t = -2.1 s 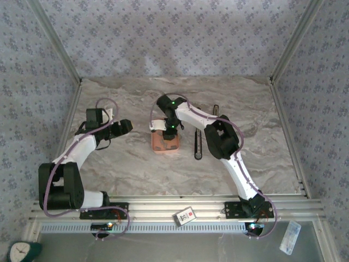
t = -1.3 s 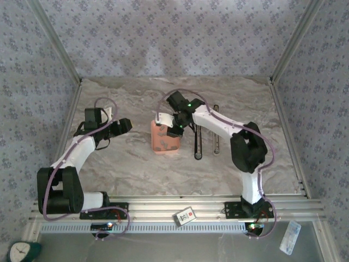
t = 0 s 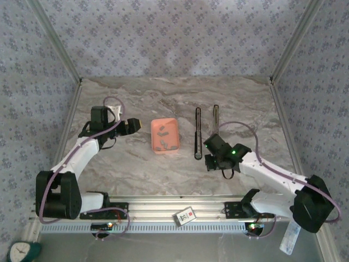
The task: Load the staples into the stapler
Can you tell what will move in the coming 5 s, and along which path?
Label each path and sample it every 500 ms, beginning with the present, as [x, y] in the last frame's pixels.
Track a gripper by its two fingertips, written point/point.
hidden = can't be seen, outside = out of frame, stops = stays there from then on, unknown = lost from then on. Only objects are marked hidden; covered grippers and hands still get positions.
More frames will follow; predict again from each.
grey staple strip: hidden hidden hidden [217, 175] [218, 175] [219, 176] [219, 176] [219, 176] hidden hidden [198, 149]
robot's right gripper: [210, 163]/[212, 163] [215, 172]/[217, 172] [217, 174]/[219, 174] [216, 176]/[221, 176] [215, 174]/[222, 174] [215, 176]/[221, 176] [215, 176]/[220, 176] [217, 175]/[220, 175] [213, 155]/[215, 155] [201, 147]/[203, 147] [199, 149]/[201, 149]

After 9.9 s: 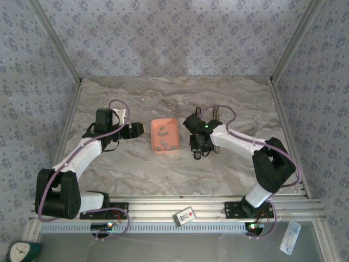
grey staple strip: [197, 150] hidden hidden hidden [213, 172] [213, 172] [213, 172] hidden hidden [197, 150] [198, 150]
robot's left gripper: [133, 130]/[144, 128] [140, 129]/[149, 129] stops
robot's right gripper: [198, 148]/[200, 148] [209, 166]/[211, 166] [211, 173]/[215, 174] [210, 169]/[215, 170] [211, 172]/[216, 173] [212, 172]/[215, 173] [212, 171]/[214, 171] [204, 153]/[206, 153] [198, 147]/[200, 147] stops

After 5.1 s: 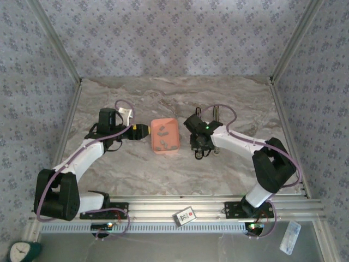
grey staple strip: [162, 142] [162, 142] [162, 142] [162, 142] [162, 142] [162, 142] [162, 142] [162, 142] hidden hidden [169, 147]
pink tray: [165, 136] [165, 136] [165, 136] [165, 136] [165, 136] [165, 136] [165, 136] [165, 136] [166, 136] [168, 138] [171, 140]
robot's left gripper: [140, 129]/[150, 129] [140, 129]/[150, 129] [140, 129]/[150, 129] [140, 129]/[150, 129] [140, 129]/[150, 129] [140, 129]/[150, 129] [141, 129]/[150, 130] [162, 130]/[172, 135] [175, 141]/[186, 146] [180, 149]/[189, 154] [185, 153]/[194, 159]
robot's right gripper: [199, 145]/[201, 145] [199, 145]/[201, 145] [199, 146]/[201, 146] [199, 147]/[201, 147] [199, 149]/[201, 149] [198, 149]/[202, 149] [197, 145]/[203, 145] [207, 144]/[214, 145] [215, 148]/[222, 150] stops

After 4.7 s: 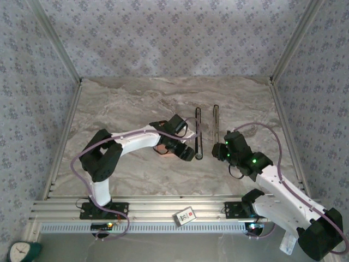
grey staple strip: hidden [169, 147] [169, 147] [169, 147] [169, 147] [169, 147] hidden hidden hidden [215, 177] [215, 177]
robot's left gripper: [183, 152]/[192, 158] [180, 140]/[190, 146] [135, 126]/[148, 125] [126, 132]/[139, 128] [126, 132]/[139, 128] [126, 132]/[139, 128] [128, 132]/[141, 128] [144, 121]/[157, 126] [152, 130]/[163, 137] stops
robot's right gripper: [215, 149]/[222, 151] [210, 143]/[216, 145] [183, 139]/[190, 139] [168, 142]/[175, 141] [167, 147]/[173, 145] [168, 147]/[172, 146] [170, 145]/[173, 144] [192, 151]/[195, 151] [212, 173]/[216, 174] [214, 178]/[218, 178] [213, 174]/[219, 175]

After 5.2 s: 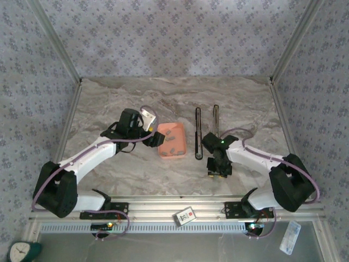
grey staple strip: [215, 177] [215, 177] hidden hidden hidden [216, 147] stops
robot's right gripper: [213, 175]/[219, 176] [213, 176]/[218, 177] [214, 177]/[218, 178] [215, 165]/[217, 165] [219, 148]/[222, 148] [217, 145]/[220, 145] [217, 144]/[219, 144] [217, 144]/[219, 144] [217, 144]/[219, 144] [216, 145]/[220, 145] [214, 143]/[220, 143]

